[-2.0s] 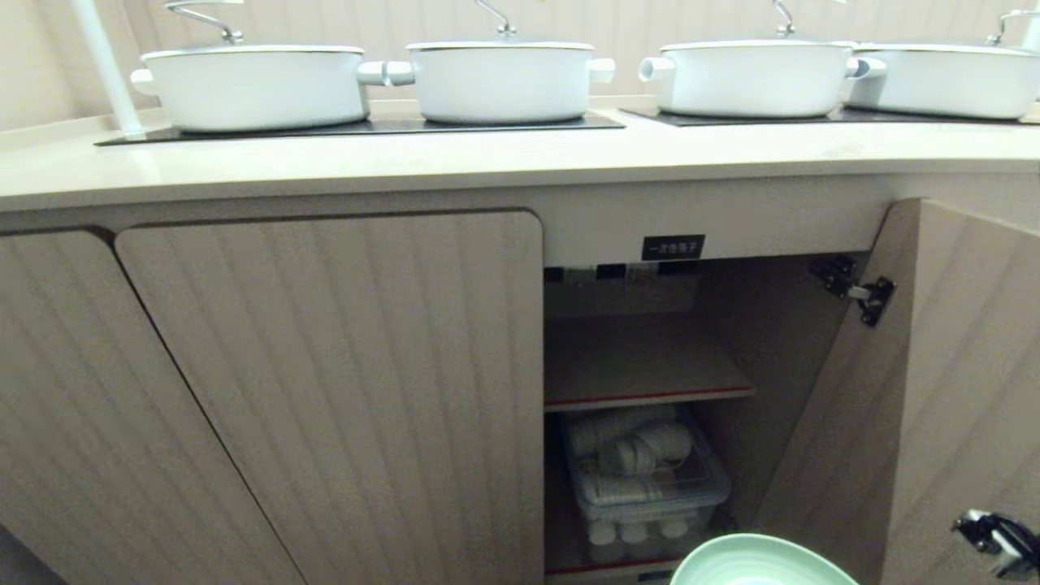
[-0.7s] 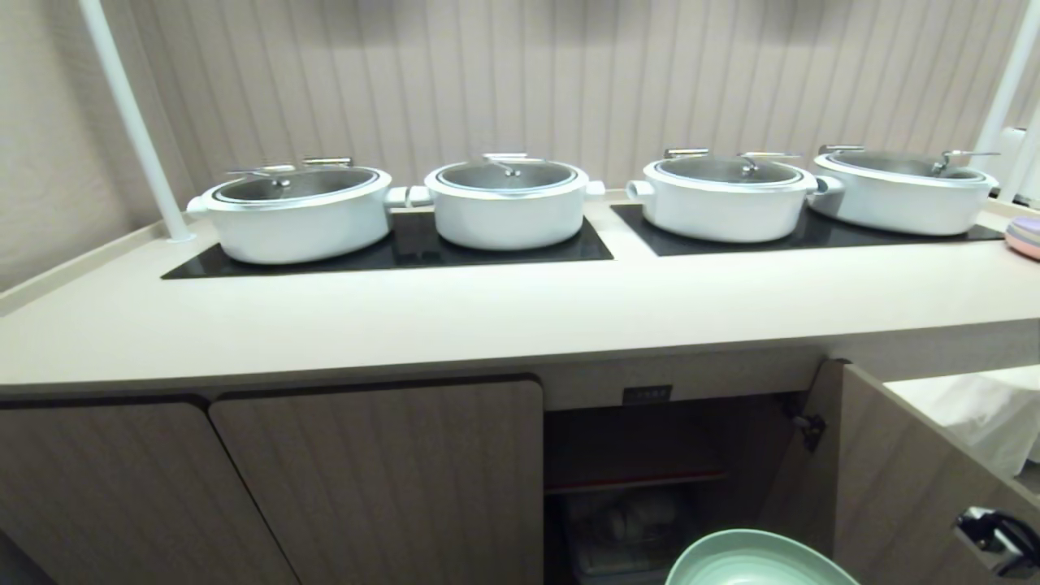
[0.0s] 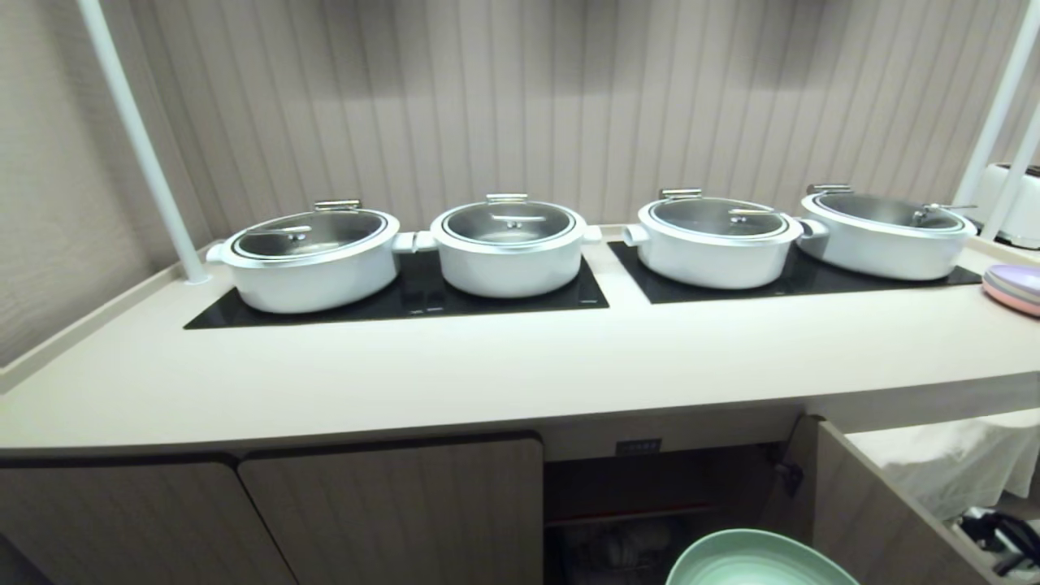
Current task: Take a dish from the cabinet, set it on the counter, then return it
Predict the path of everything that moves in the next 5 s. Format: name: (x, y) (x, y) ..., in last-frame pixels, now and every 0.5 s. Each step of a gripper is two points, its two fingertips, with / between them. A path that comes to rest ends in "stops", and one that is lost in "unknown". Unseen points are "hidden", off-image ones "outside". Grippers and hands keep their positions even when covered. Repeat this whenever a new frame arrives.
mint green plate: (780, 583) (779, 583) (778, 583) (778, 583) (776, 581) (766, 567) (757, 554) (737, 524) (696, 461) (666, 416) (653, 405)
robot's right gripper: outside outside outside outside outside outside outside (828, 531)/(833, 532) (772, 461)/(776, 463) (732, 417)/(736, 419) (710, 406)/(713, 408)

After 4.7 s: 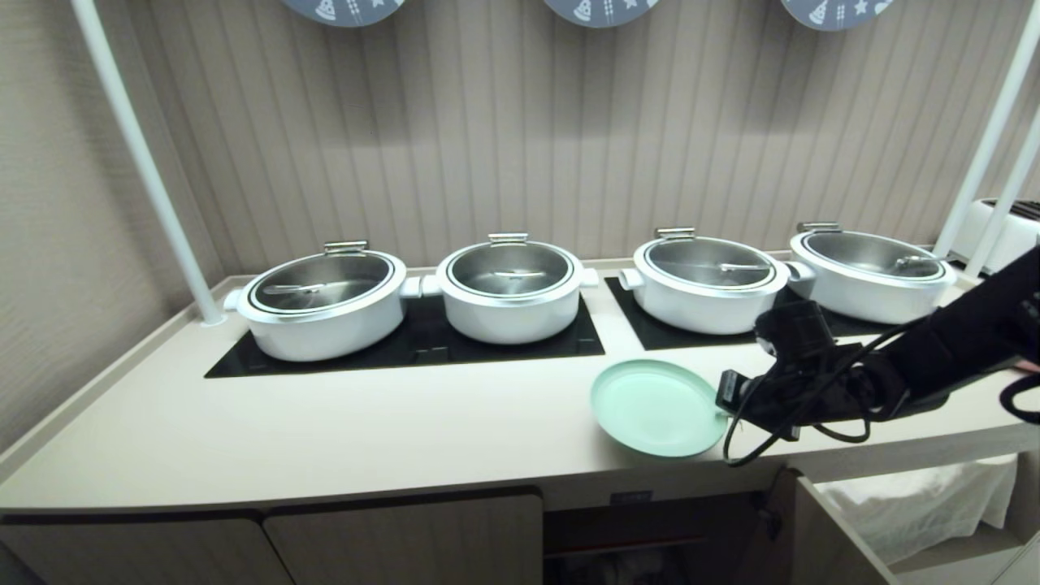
mint green plate: (660, 408) (648, 402) (642, 398) stops
robot's right gripper: (722, 412)/(725, 413) (705, 405)/(708, 406) (698, 400)/(701, 402) (695, 401)/(698, 402) (695, 399)/(698, 400) (694, 399)/(697, 400) (691, 399)/(700, 403) (678, 393)/(714, 409) (679, 376)/(728, 390) (691, 374)/(732, 375) (718, 378)/(720, 378)

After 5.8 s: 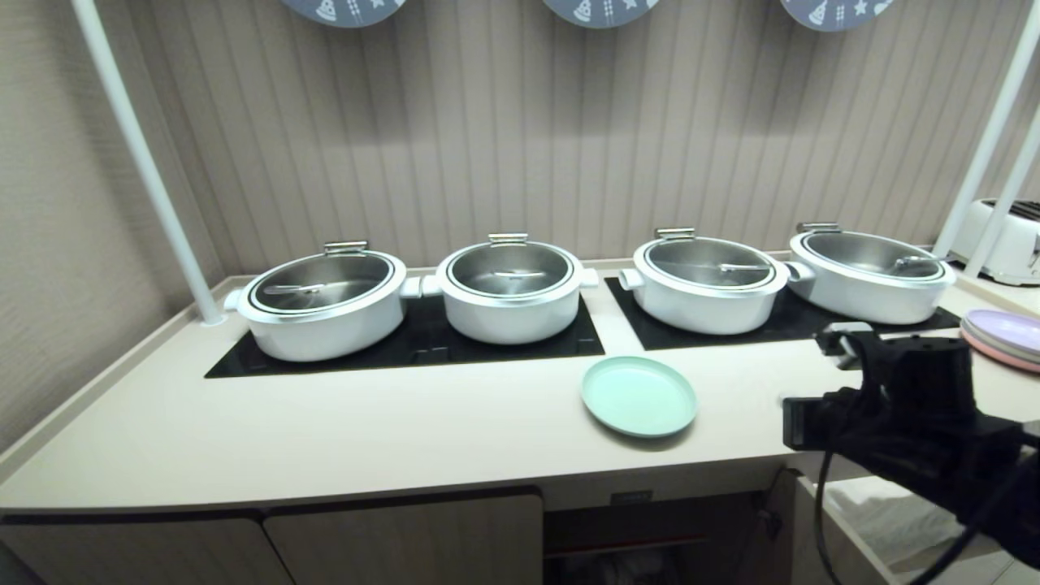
robot's right gripper: (786, 402)/(788, 402) (888, 495)/(891, 494) (974, 566)/(978, 565) outside outside outside outside outside outside outside (1000, 509)/(1004, 508)

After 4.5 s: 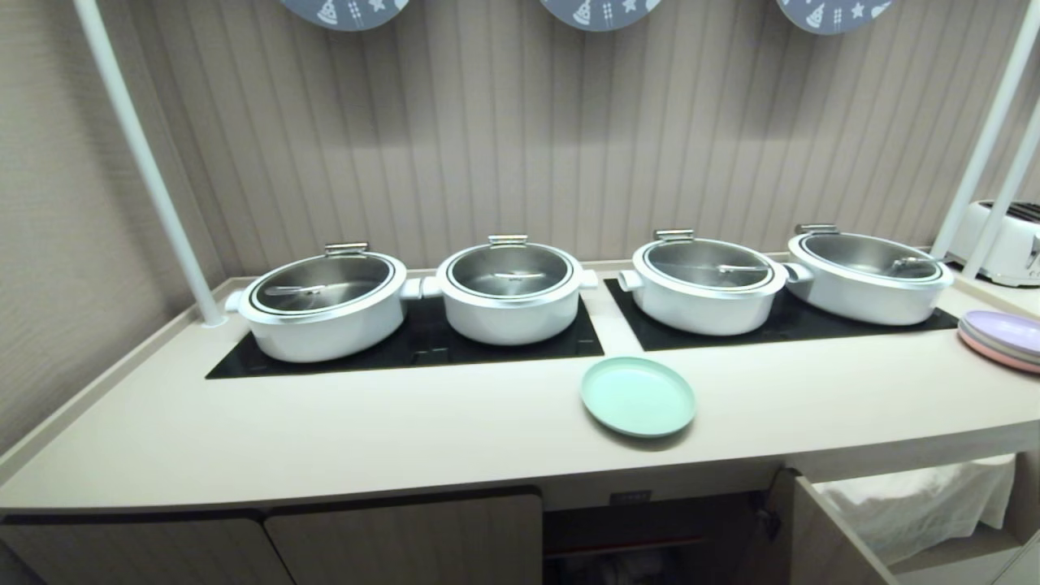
robot's right gripper: outside (994, 502)/(997, 501) (900, 406)/(903, 405) (840, 363)/(843, 362) (797, 368)/(800, 367) (773, 378)/(775, 378) (732, 369)/(734, 369) (715, 358)/(717, 358) (709, 364)/(713, 364) (690, 371)/(724, 371) (679, 382)/(725, 380)

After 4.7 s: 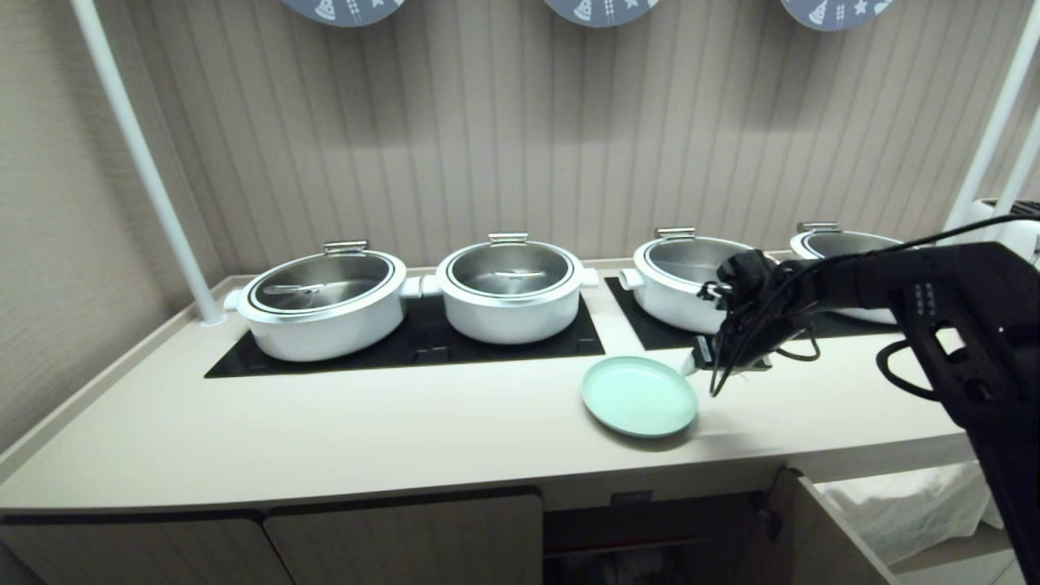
robot's right gripper: (687, 375)/(726, 374) (675, 384)/(722, 382) (666, 392)/(716, 390) (662, 399)/(713, 397) (657, 394)/(707, 391) (656, 394)/(706, 393) (656, 397)/(706, 395) (666, 394)/(690, 394) (676, 394)/(681, 394) (676, 393)/(681, 393) (680, 386)/(683, 387)

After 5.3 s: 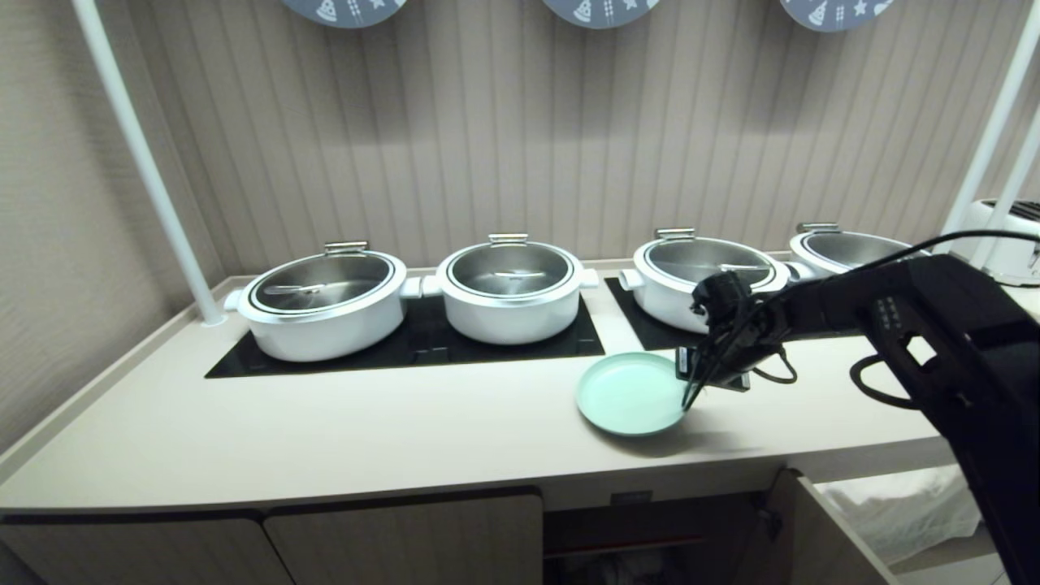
mint green plate: (632, 393) (642, 382) (650, 385) (670, 405) (704, 440) (733, 494) (762, 548) (773, 583) stops
robot's right gripper: (689, 385)/(692, 385) (701, 382)/(705, 384) (711, 387)/(715, 388) (741, 405)/(745, 407) (780, 437)/(784, 438) (815, 493)/(820, 494) (850, 547)/(855, 547) outside outside stops

